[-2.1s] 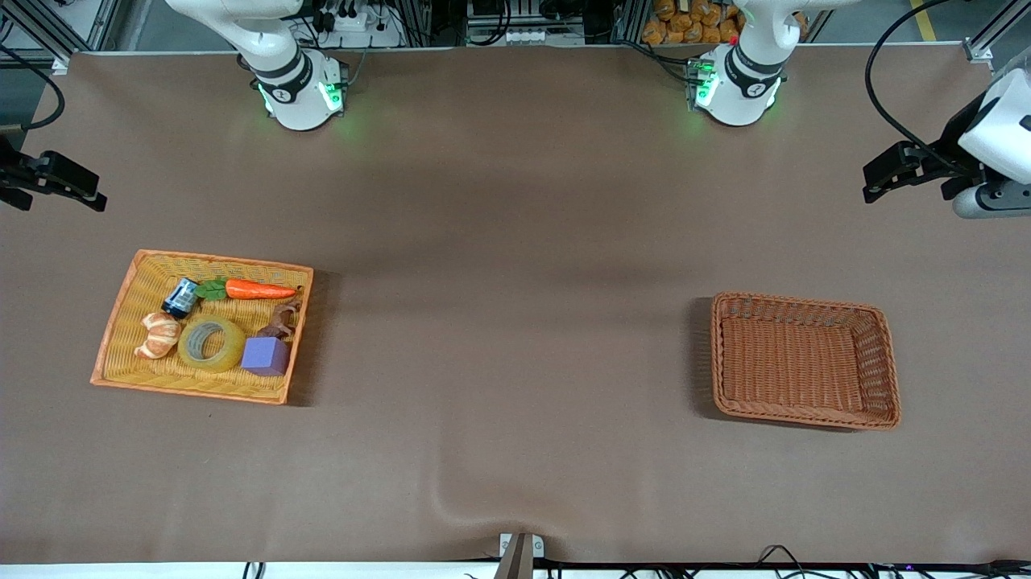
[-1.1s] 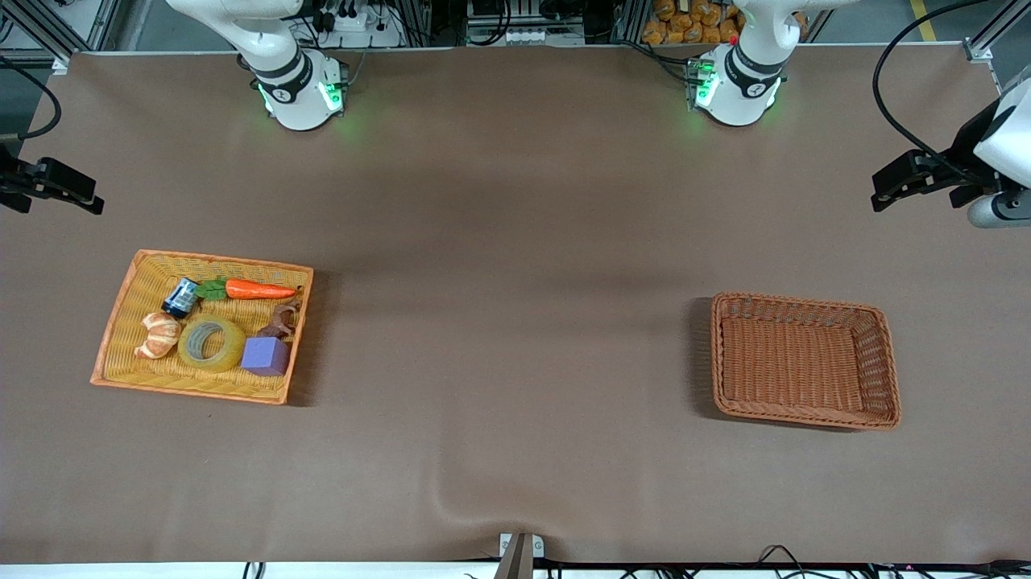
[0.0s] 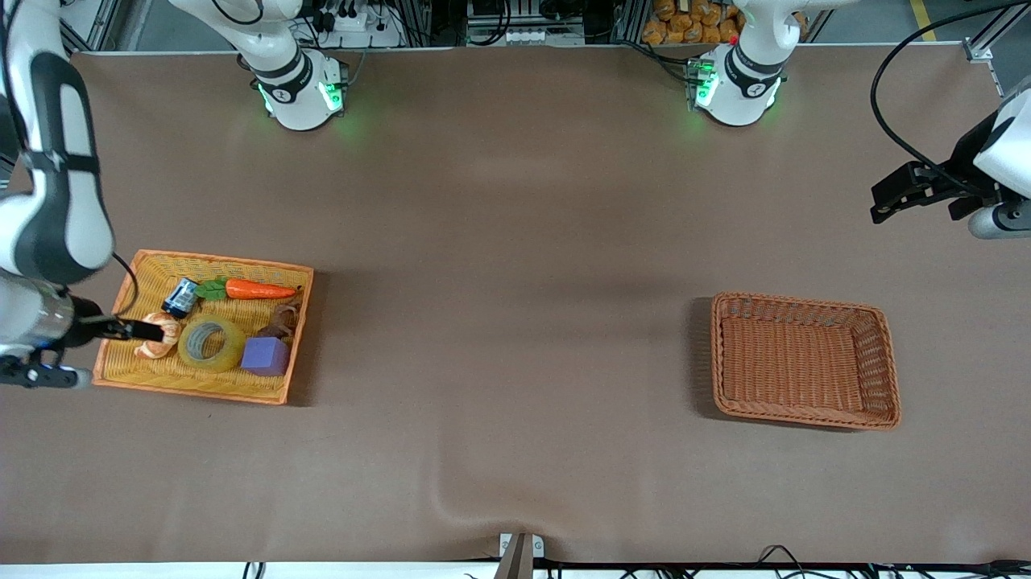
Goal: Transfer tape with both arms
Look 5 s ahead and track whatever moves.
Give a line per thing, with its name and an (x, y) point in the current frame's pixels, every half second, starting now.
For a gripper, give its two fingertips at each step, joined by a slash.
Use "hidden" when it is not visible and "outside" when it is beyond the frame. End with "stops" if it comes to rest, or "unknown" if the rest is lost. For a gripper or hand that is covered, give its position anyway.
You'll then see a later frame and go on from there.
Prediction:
yellow tape roll: (211, 344) (211, 344) (211, 344) (210, 339) (208, 335) (210, 335) (207, 349) (233, 357) (280, 357) (327, 357) (392, 354)
robot's left gripper: (877, 217)/(948, 213) (875, 221)/(946, 217) (873, 227)/(944, 223) (874, 229)/(944, 225) (874, 229)/(944, 225) (873, 229)/(944, 226) (874, 232)/(944, 229) (871, 237)/(941, 233) (862, 246)/(931, 240) (780, 272)/(845, 270) (730, 300)/(789, 293)
robot's right gripper: (109, 333)/(159, 336) (146, 355)/(192, 354) (165, 359)/(208, 358) (167, 347)/(209, 345) (170, 332)/(211, 329) (175, 336)/(202, 332) (178, 357)/(188, 354) (169, 376)/(180, 371) (183, 375)/(194, 369) (279, 365)/(291, 362) (408, 338)/(418, 338)

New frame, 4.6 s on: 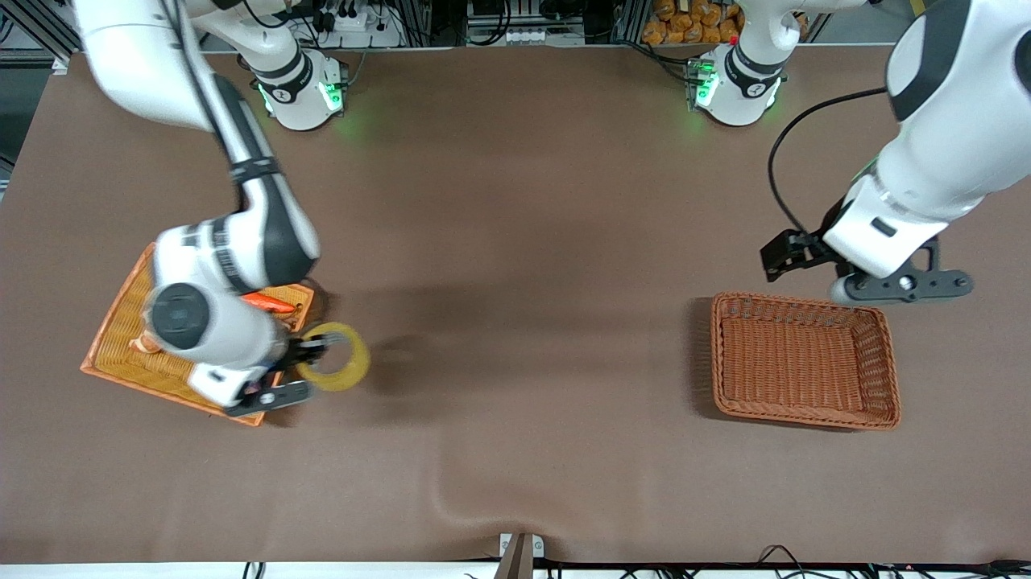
yellow tape roll: (333, 357) (402, 354) (469, 351) (469, 351) (469, 351) (467, 351) (465, 351) (509, 375) (620, 396) (753, 386) (804, 379)
robot's left gripper: (771, 276)/(835, 273) (723, 304)/(782, 296) (677, 310)/(730, 299) (537, 327)/(578, 304) (479, 339)/(517, 321) (471, 342)/(506, 327) (474, 344)/(489, 337) (489, 359)/(500, 355) (640, 390)/(653, 386) (792, 380)/(805, 377) (820, 378)/(832, 375)
robot's right gripper: (299, 361)/(311, 358) (422, 336)/(432, 337) (422, 340)/(456, 348) (309, 364)/(361, 365) (121, 325)/(181, 319) (29, 265)/(100, 262) (21, 252)/(92, 248) (11, 249)/(82, 248) stops

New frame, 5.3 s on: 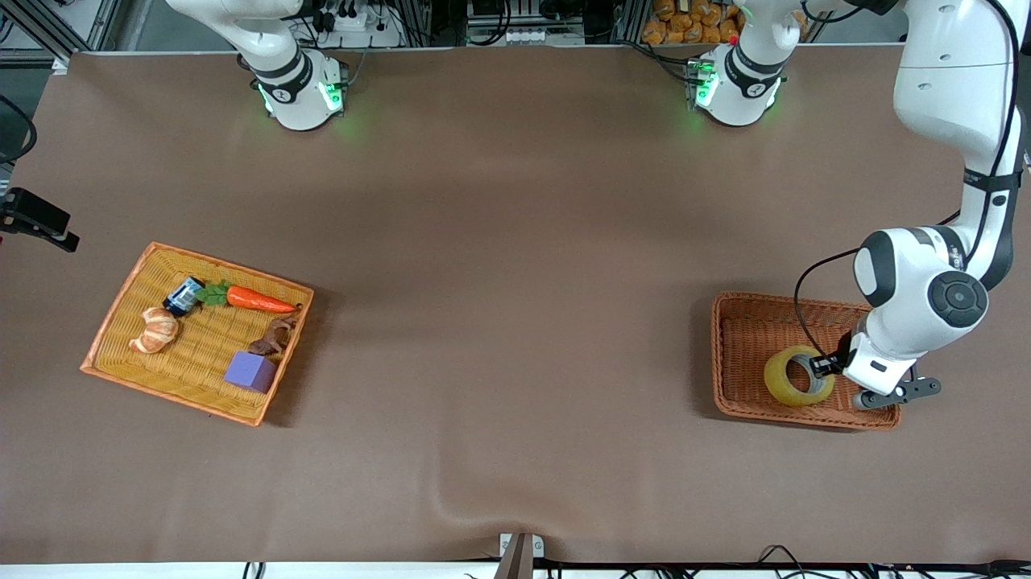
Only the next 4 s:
robot's left gripper: (819, 374)/(835, 370) (837, 383)/(885, 372) (886, 368)/(943, 357) (909, 345)/(972, 333) (905, 331)/(971, 322) (908, 292)/(977, 284) (921, 257)/(997, 252) (916, 231)/(992, 226) (900, 208)/(974, 205)
robot's right gripper: (1, 246)/(73, 245) (6, 244)/(77, 243) (14, 244)/(85, 242) (18, 242)/(88, 240) (18, 242)/(89, 239) (26, 243)/(97, 239) (28, 243)/(98, 240) (42, 246)/(112, 241) (53, 249)/(120, 242)

